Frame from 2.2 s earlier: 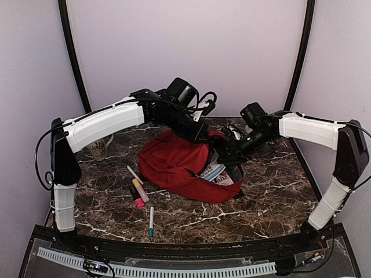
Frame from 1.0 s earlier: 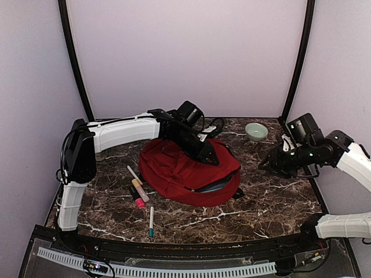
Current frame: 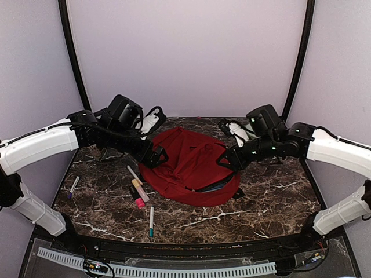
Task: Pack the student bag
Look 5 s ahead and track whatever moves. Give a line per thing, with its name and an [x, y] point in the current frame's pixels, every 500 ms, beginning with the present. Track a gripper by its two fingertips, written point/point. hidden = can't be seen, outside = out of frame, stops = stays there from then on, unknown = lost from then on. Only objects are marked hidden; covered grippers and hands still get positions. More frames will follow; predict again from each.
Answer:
robot's left gripper: [149, 145]/[168, 159] [141, 158]/[157, 168] [145, 183]/[161, 188] [156, 192]/[169, 193] [162, 191]/[174, 190] [154, 190]/[166, 190] [150, 191]/[162, 191] stops
robot's right gripper: [217, 163]/[224, 157] [181, 189]/[185, 182] [191, 196]/[195, 192] [204, 211]/[207, 209] [204, 213]/[207, 211] [202, 202]/[204, 199] [195, 204]/[197, 202] [191, 202]/[192, 200] [192, 199]/[194, 198] [196, 193]/[199, 191] [195, 194]/[200, 192]

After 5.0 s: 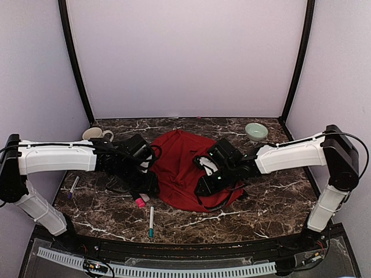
robot's left gripper: [149, 192]/[159, 192] [149, 193]/[160, 194] [151, 191]/[161, 192] [159, 177]/[170, 183] [183, 179]/[185, 194] [201, 186]/[200, 191] [195, 184]/[195, 185] [191, 183]/[192, 186] [168, 162]/[179, 173] [135, 165]/[150, 164] [149, 165]/[152, 165]
robot's right gripper: [195, 193]/[200, 192] [194, 201]/[198, 200] [197, 202]/[197, 202] [200, 189]/[200, 189] [208, 183]/[208, 183] [216, 181]/[216, 181] [233, 175]/[233, 175] [229, 175]/[229, 175] [224, 175]/[224, 175] [217, 172]/[217, 172] [219, 172]/[219, 172]

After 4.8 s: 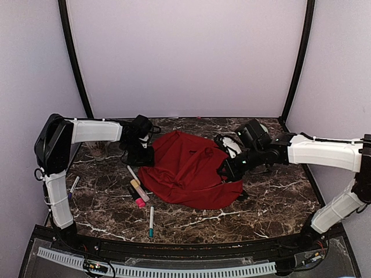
red backpack: [191, 170] [195, 166] [200, 163] [205, 161] [208, 160] [208, 160] [206, 162] [204, 164] stops
robot's left gripper: [143, 166]/[153, 165] [159, 157]/[159, 156] [174, 140]/[178, 140] [170, 135]/[182, 144] [197, 163]/[202, 178] [215, 178]/[216, 189] [214, 178]/[214, 179] [194, 180]/[195, 180] [204, 158]/[209, 179] [213, 173]/[216, 183] [204, 174]/[204, 175]
robot's right gripper: [218, 172]/[218, 172] [222, 169]/[222, 169] [218, 173]/[219, 173] [220, 172]/[220, 172] [223, 170]/[223, 170] [228, 168]/[228, 168] [233, 168]/[233, 168] [236, 168]/[236, 168] [223, 161]/[223, 161] [223, 162]/[223, 162] [233, 160]/[233, 160]

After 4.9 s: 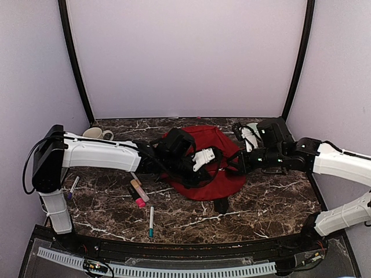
red backpack: [202, 163] [199, 166] [197, 169] [194, 171] [192, 171] [194, 175] [195, 177] [195, 177] [195, 177] [195, 178] [199, 186]
robot's left gripper: [209, 176]/[209, 177] [191, 175]/[192, 178] [205, 159]/[212, 177] [222, 177]/[222, 178] [207, 175]/[207, 175] [209, 175]/[210, 175] [223, 150]/[232, 166] [176, 132]/[192, 142] [177, 161]/[188, 170] [182, 170]/[182, 171] [191, 183]/[192, 184]
robot's right gripper: [228, 161]/[228, 161] [241, 159]/[241, 159] [231, 158]/[231, 158] [231, 156]/[231, 156] [242, 156]/[242, 156] [245, 155]/[245, 155] [253, 151]/[265, 152] [244, 158]/[259, 162] [240, 187]/[253, 191] [244, 189]/[244, 189] [248, 159]/[252, 160]

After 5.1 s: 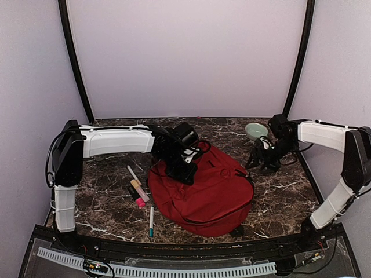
robot's left gripper: [191, 184]/[192, 184] [192, 184]/[193, 185] [195, 186]/[196, 187] [186, 164]/[198, 170] [192, 147]/[198, 154] [203, 153]/[204, 163] [204, 163]/[205, 170] [205, 165]/[205, 166] [203, 161]/[203, 161] [199, 162]/[199, 162] [201, 167]/[201, 167]
robot's right gripper: [246, 167]/[258, 173] [244, 199]/[249, 201] [247, 176]/[247, 176] [251, 177]/[257, 178] [258, 172]/[267, 175] [263, 175]/[272, 180] [265, 178]/[274, 184] [262, 179]/[270, 184] [259, 169]/[267, 174] [230, 157]/[240, 163] [207, 156]/[218, 161]

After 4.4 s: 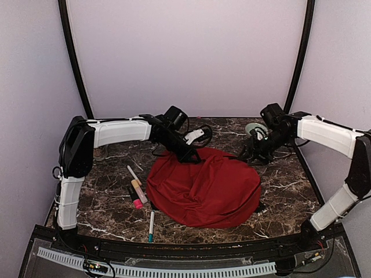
robot's left gripper: [200, 162]/[200, 162] [201, 166]/[201, 166] [202, 170]/[202, 170] [200, 173]/[200, 173] [198, 176]/[198, 176] [195, 182]/[195, 182] [192, 189]/[193, 189] [192, 194]/[192, 194] stops
robot's right gripper: [238, 159]/[247, 164] [208, 156]/[220, 162] [209, 159]/[209, 160] [202, 155]/[203, 156] [198, 151]/[199, 151] [199, 152]/[199, 152] [201, 153]/[201, 153] [201, 152]/[202, 152] [202, 149]/[210, 152] [198, 168]/[205, 169] [202, 175]/[207, 176]

